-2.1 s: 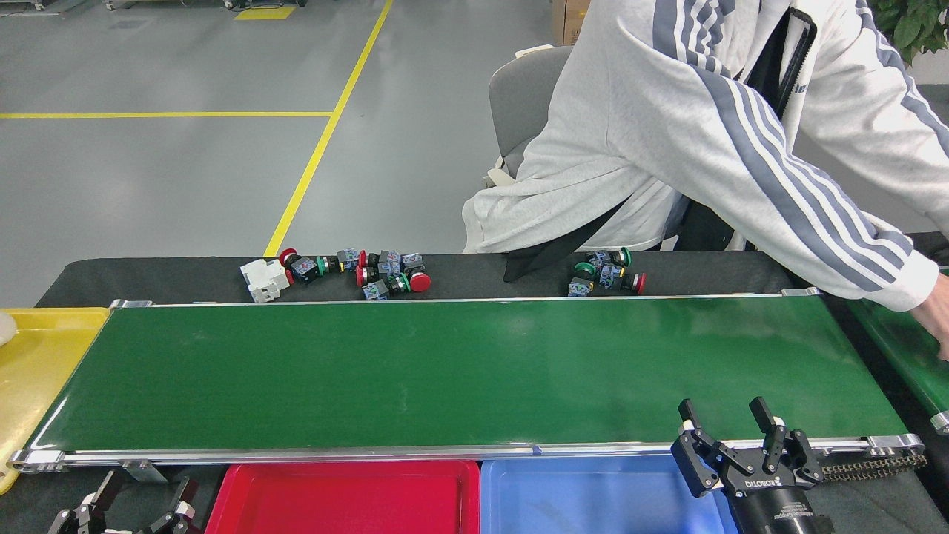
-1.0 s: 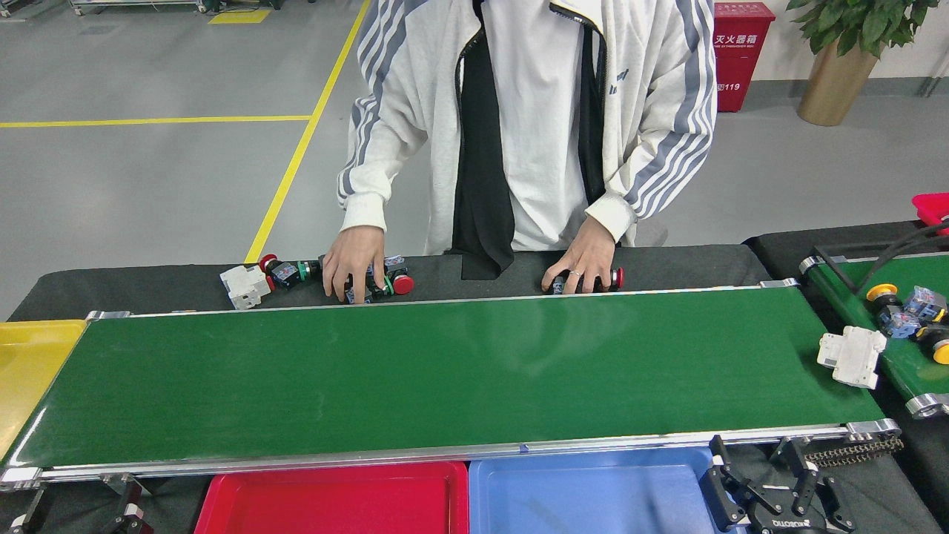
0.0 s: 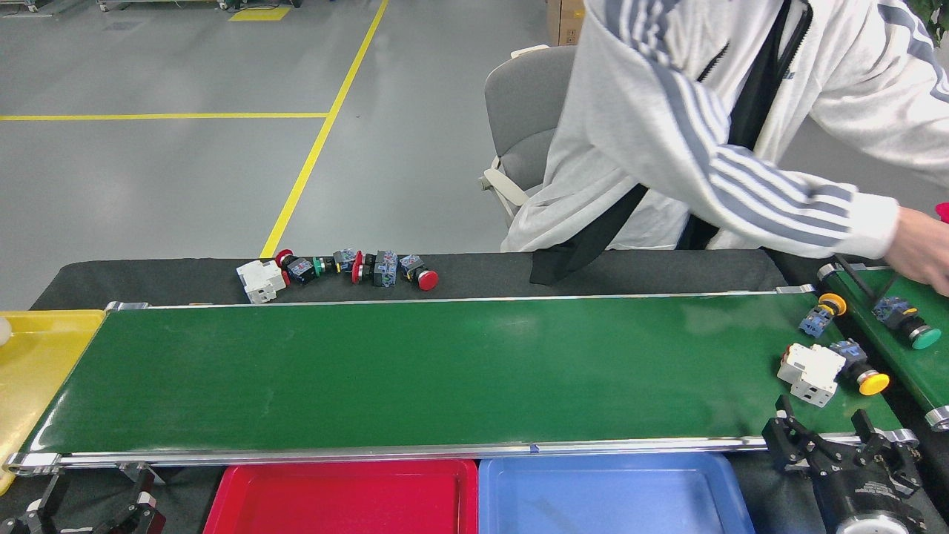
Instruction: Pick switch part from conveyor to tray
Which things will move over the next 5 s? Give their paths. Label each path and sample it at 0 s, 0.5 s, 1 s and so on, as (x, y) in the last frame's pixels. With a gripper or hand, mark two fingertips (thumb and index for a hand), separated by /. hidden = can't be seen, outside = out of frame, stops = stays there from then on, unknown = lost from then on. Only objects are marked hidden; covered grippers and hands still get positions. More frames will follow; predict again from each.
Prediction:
white circuit breaker: (810, 374) (790, 374) (770, 371) (709, 372) (685, 524) hidden hidden hidden hidden hidden (700, 533)
white circuit breaker: (261, 280) (268, 278) (275, 276) (276, 277) (322, 228) (887, 243) hidden (916, 359) (877, 373) (849, 380) (816, 380)
yellow push-button switch: (821, 314) (801, 318) (780, 321) (754, 323) (721, 322) (697, 323) (667, 323) (635, 323) (607, 323) (581, 323) (550, 323)
yellow push-button switch: (859, 368) (838, 371) (819, 375) (787, 375) (752, 374) (725, 375) (692, 374) (661, 371) (637, 356) (615, 350) hidden
green push-button switch: (906, 322) (877, 337) (836, 353) (804, 357) (771, 355) (744, 357) (711, 356) (682, 357) (659, 354) (585, 378) (410, 466)
green push-button switch: hidden hidden (925, 338) (869, 361) (829, 368) (802, 369) (769, 369) (736, 369) (709, 366) (679, 365) (645, 366)
green push-button switch: hidden hidden (937, 316) (920, 328) (844, 352) (820, 353) (788, 352) (756, 353) (727, 352) (699, 353) (668, 353)
green push-button switch: hidden hidden hidden (946, 356) (918, 359) (870, 377) (835, 376) (802, 377) (772, 378) (743, 377) (711, 377)
red push-button switch: hidden hidden (936, 298) (930, 305) (903, 314) (870, 333) (851, 348) (819, 349) (791, 350) (763, 349) (730, 349)
red push-button switch: (294, 266) (301, 263) (307, 261) (305, 267) (334, 201) (894, 190) hidden (903, 327) (862, 337) (830, 341) (799, 342)
red push-button switch: (375, 267) (382, 266) (388, 266) (403, 277) (482, 221) hidden hidden (937, 326) (920, 339) (885, 345) (855, 354)
red push-button switch: (418, 271) (424, 271) (429, 270) (445, 281) (497, 242) hidden hidden hidden (942, 329) (918, 339) (884, 348)
green push-button switch: (337, 263) (343, 261) (348, 260) (347, 260) (346, 261) (346, 261) (346, 261) (409, 255) (698, 227) (940, 196) hidden
red push-button switch: hidden hidden hidden hidden hidden hidden hidden (660, 232) (690, 234) (942, 205) hidden
hand on the left: (947, 271)/(946, 294) (743, 266)/(732, 287) (401, 220)/(372, 236) (319, 250)/(299, 275) (352, 202)/(320, 239) (911, 215)/(923, 262) (805, 296)/(793, 308) (472, 239)/(435, 240) (599, 224)/(587, 250) (596, 232)/(593, 260) (580, 229)/(574, 252)
hand on the right: outside outside (436, 217)/(437, 248) (416, 256)/(408, 272) (483, 206)/(486, 233) outside outside (655, 215)/(643, 248) (696, 204)/(677, 245) (901, 174)/(918, 203) (834, 181)/(847, 214)
robot's left gripper: (68, 479)/(147, 474) (95, 472)/(171, 470) (94, 471)/(170, 470) (91, 471)/(168, 469) (91, 471)/(167, 469) (103, 469)/(178, 472) stops
robot's right gripper: (854, 412)/(784, 400) (837, 408)/(771, 396) (773, 375)/(760, 373) (710, 355)/(709, 355) (731, 488)/(685, 525) (789, 476)/(723, 466) (724, 400)/(660, 395) (703, 385)/(643, 381) (671, 353)/(634, 351) (587, 342)/(586, 342) (434, 427)/(393, 491)

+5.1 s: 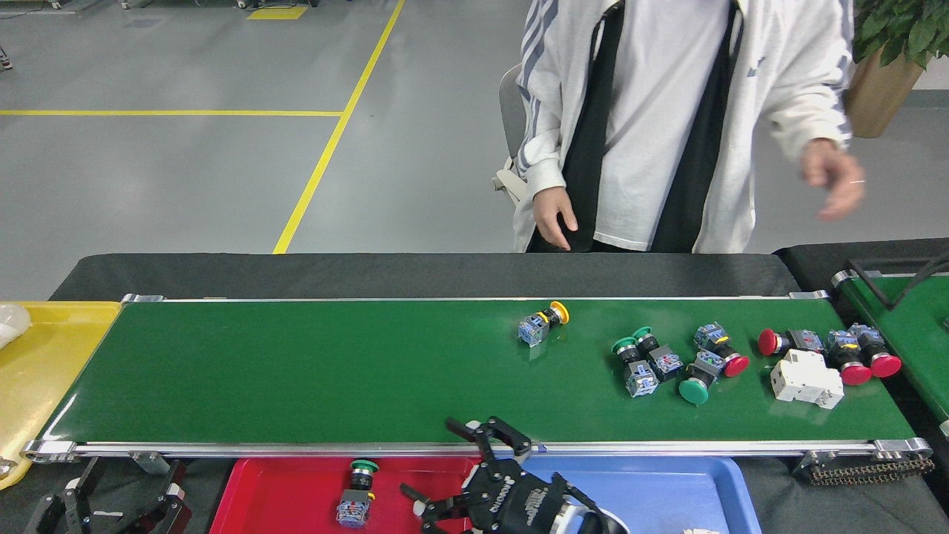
white circuit breaker: (807, 380) (773, 378) (739, 377) (706, 375) (672, 374) (642, 374) (614, 376) (586, 379) (556, 380) (528, 381) (492, 365)
yellow push-button switch: (541, 323) (511, 323) (481, 323) (452, 323) (420, 323) (389, 330) (346, 368) (272, 484) (259, 497) (267, 495) (268, 494)
green push-button switch: (635, 366) (601, 366) (568, 366) (537, 360) (520, 351) (499, 375) (477, 408) hidden hidden hidden (365, 533)
green push-button switch: (658, 353) (625, 353) (592, 352) (560, 351) (504, 343) (462, 340) (435, 341) (408, 343) (378, 344) (353, 344) (325, 342)
green push-button switch: (701, 377) (668, 375) (633, 374) (606, 358) (576, 333) (546, 326) (520, 327) (494, 328) (466, 330) (442, 330) (413, 328)
red push-button switch: (721, 349) (688, 348) (656, 346) (629, 336) (606, 320) (581, 314) (555, 315) (530, 316) (505, 317) (480, 317) (452, 317)
red push-button switch: (790, 343) (758, 341) (726, 340) (695, 338) (663, 337) (634, 337) (609, 339) (582, 342) (555, 343) (529, 343) (502, 333)
red push-button switch: (847, 356) (814, 355) (780, 354) (748, 352) (715, 351) (687, 351) (661, 352) (635, 356) (606, 358) (580, 358) (545, 338)
red push-button switch: (873, 350) (837, 349) (804, 348) (771, 346) (739, 346) (711, 346) (684, 348) (659, 350) (631, 352) (604, 352) (569, 342)
green push-button switch: hidden (929, 327) (870, 342) (821, 350) (789, 350) (761, 351) (736, 352) (711, 356) (684, 358) (658, 358) (625, 357)
red push-button switch: hidden (942, 308) (912, 322) (864, 340) (823, 349) (796, 350) (771, 352) (746, 356) (718, 358) (693, 360) (660, 358)
hand on the left: (575, 228)/(568, 249) (455, 200)/(449, 210) outside (214, 230)/(209, 243) (210, 252)/(206, 265) (215, 265)/(211, 281) (225, 267)/(219, 286) (227, 267)/(221, 285) stops
hand on the right: (814, 182)/(826, 217) (606, 236)/(605, 245) outside outside (351, 270)/(400, 271) (349, 272)/(400, 273) (348, 274)/(400, 274) stops
robot's left gripper: (105, 461)/(178, 464) (212, 419)/(273, 442) (372, 344)/(419, 376) (406, 323)/(453, 349) (397, 319)/(432, 333) (405, 315)/(406, 315) (346, 383)/(350, 386) (241, 478)/(292, 516) (169, 489)/(233, 506) (157, 465)/(227, 467) (245, 376)/(307, 386)
robot's right gripper: (447, 426)/(404, 487) (695, 466)/(630, 458) (632, 397)/(569, 400) (606, 377)/(546, 381) (564, 339)/(524, 344) (512, 341)/(512, 341) (469, 430)/(414, 476) (534, 432)/(475, 463) (674, 433)/(607, 428) (593, 389)/(537, 409) (537, 347)/(488, 368)

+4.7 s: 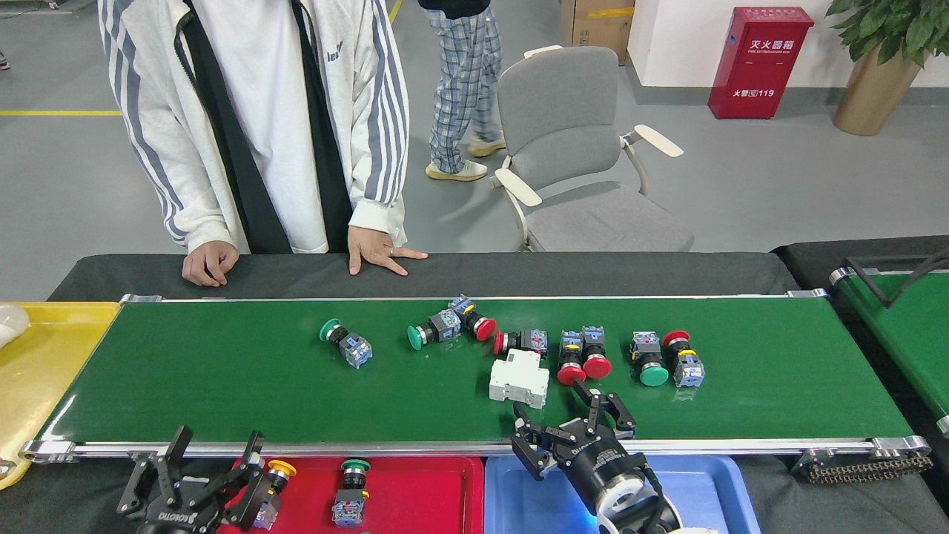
white circuit breaker: (519, 380) (478, 357) (463, 359) (573, 485) (580, 521) stops
green push-button switch: (346, 343) (314, 341) (282, 343) (252, 343) (274, 393) (284, 474) (289, 511) (286, 516) stops
green push-button switch: (433, 329) (403, 328) (371, 329) (336, 332) (315, 332) (286, 333) (257, 335) (224, 337) (193, 339) (165, 340) (132, 341)
red push-button switch: (472, 317) (442, 317) (408, 317) (374, 320) (353, 320) (325, 321) (297, 323) (265, 325) (235, 327) (208, 328) (176, 330)
red push-button switch: (520, 343) (492, 328) (459, 329) (423, 332) (402, 332) (373, 334) (344, 335) (312, 337) (281, 338) (256, 338) (249, 328)
red push-button switch: (571, 357) (533, 328) (502, 326) (465, 328) (445, 329) (416, 330) (387, 332) (356, 333) (324, 334) (304, 326) (290, 309)
red push-button switch: (595, 352) (556, 337) (524, 337) (487, 338) (468, 340) (437, 341) (408, 342) (376, 344) (345, 345) (317, 344) (305, 330)
green push-button switch: (648, 357) (614, 357) (580, 356) (543, 356) (522, 357) (493, 360) (463, 360) (430, 361) (397, 362) (367, 363) (332, 365)
red push-button switch: (684, 359) (648, 358) (614, 356) (579, 355) (558, 357) (528, 360) (498, 360) (465, 361) (432, 362) (402, 363) (367, 363)
robot's left gripper: (196, 423)/(263, 428) (265, 361)/(323, 369) (264, 344)/(320, 348) (262, 340)/(272, 339) (285, 401)/(290, 403) (249, 487)/(301, 520) (134, 483)/(203, 492) (225, 374)/(278, 396) (246, 355)/(296, 367) (230, 341)/(283, 343) (241, 326)/(269, 325)
robot's right gripper: (572, 380)/(518, 402) (495, 352)/(478, 360) (468, 357)/(467, 358) (598, 454)/(566, 507) (668, 416)/(611, 426) (776, 467)/(705, 456) (771, 464)/(700, 456) (761, 455)/(691, 453) (754, 453)/(685, 453) (743, 451)/(675, 454) (717, 457)/(652, 464)

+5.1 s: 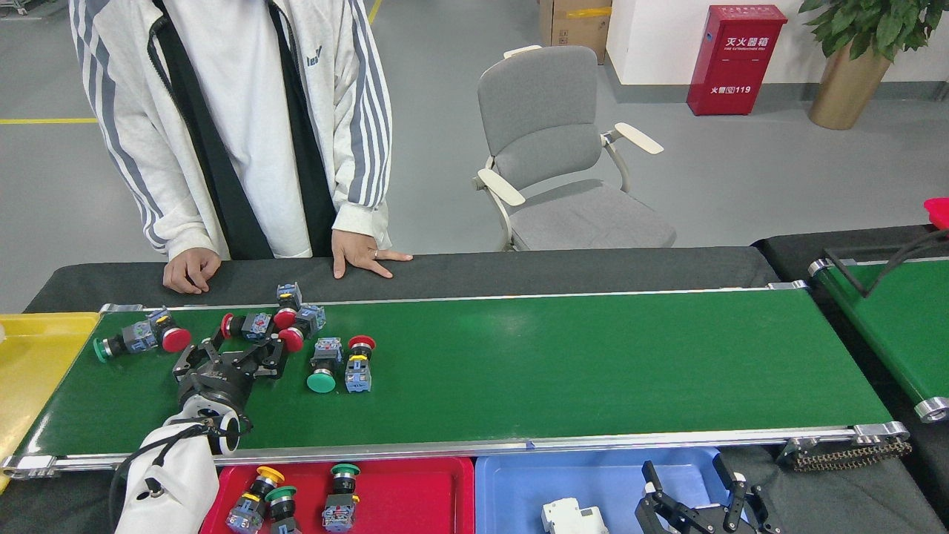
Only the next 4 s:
green push-button switch: (125, 341) (103, 340) (68, 350) (35, 363) (25, 364) (22, 366) stops
red push-button switch: (169, 331) (146, 331) (116, 330) (77, 346) (44, 370) (36, 376) (32, 379) stops
red push-button switch: (248, 325) (288, 354) (316, 468) (271, 512) (215, 512) hidden hidden hidden hidden
red push-button switch: (288, 306) (272, 303) (245, 304) (217, 307) (186, 309) (155, 310) (136, 310) (127, 309) (150, 295)
red push-button switch: (302, 326) (315, 332) (291, 333) (260, 335) (227, 338) (194, 341) (162, 343) (136, 345) (107, 348)
green push-button switch: (325, 365) (334, 370) (319, 373) (286, 375) (251, 378) (216, 381) (183, 383) (156, 380) (201, 469)
red push-button switch: (359, 363) (365, 370) (346, 375) (313, 378) (279, 381) (244, 383) (210, 385) (182, 383) (233, 457)
hand on the left: (214, 271)/(208, 289) (215, 270)/(209, 289) (218, 270)/(212, 288) (215, 271)/(209, 289) (211, 272)/(205, 291) (208, 273)/(202, 292) (205, 274)/(199, 294) (205, 274)/(199, 294) (171, 264)/(170, 276)
hand on the right: (338, 277)/(391, 276) (340, 276)/(393, 276) (342, 276)/(396, 276) (341, 277)/(394, 276) (337, 278)/(391, 276) (335, 279)/(389, 277) (331, 279)/(385, 279) (331, 279)/(384, 279) (322, 274)/(370, 277)
robot's left gripper: (244, 325)/(263, 325) (292, 366)/(307, 373) (314, 472)/(345, 508) (253, 466)/(303, 508) (147, 474)/(213, 487) (166, 404)/(225, 420) (160, 390)/(217, 400) (178, 369)/(194, 370) (237, 434)/(247, 439)
robot's right gripper: (715, 457)/(650, 464) (718, 454)/(652, 461) (728, 451)/(662, 456) (751, 446)/(683, 449) (789, 448)/(717, 446) (788, 448)/(717, 446) (788, 449)/(716, 447) (781, 448)/(710, 449) (780, 448)/(709, 449)

